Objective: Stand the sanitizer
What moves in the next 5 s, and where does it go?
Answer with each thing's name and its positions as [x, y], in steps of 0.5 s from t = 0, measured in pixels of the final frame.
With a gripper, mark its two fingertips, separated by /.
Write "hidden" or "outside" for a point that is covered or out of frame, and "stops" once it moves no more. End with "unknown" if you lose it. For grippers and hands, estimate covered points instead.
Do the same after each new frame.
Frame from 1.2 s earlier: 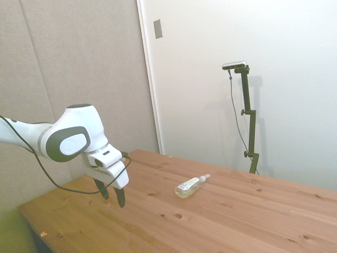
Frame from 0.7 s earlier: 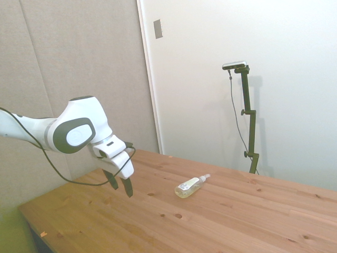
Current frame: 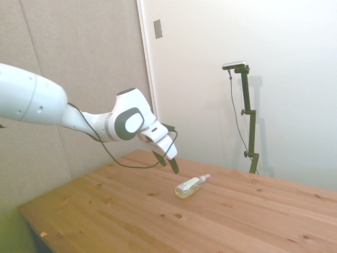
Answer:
clear sanitizer pump bottle: [191, 187] [191, 187] [191, 187] [191, 187] [191, 187] [192, 187] [193, 185] [194, 175] [191, 167] [185, 168] [184, 169]
gripper: [175, 171]/[164, 165] [202, 175]/[191, 167] [207, 179]/[196, 172] [211, 182]/[200, 175] [211, 184]/[200, 177] [211, 183]/[206, 179] [209, 183]/[207, 182] [209, 163]/[208, 162] [197, 150]/[195, 149] [186, 155]/[184, 154] [185, 156]/[184, 155]

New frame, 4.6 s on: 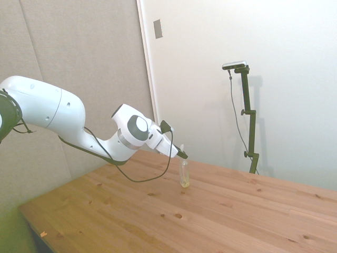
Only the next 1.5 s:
gripper: [185, 155]/[184, 154] [185, 158]/[183, 155] [187, 161]/[182, 155] [175, 168]/[168, 161]

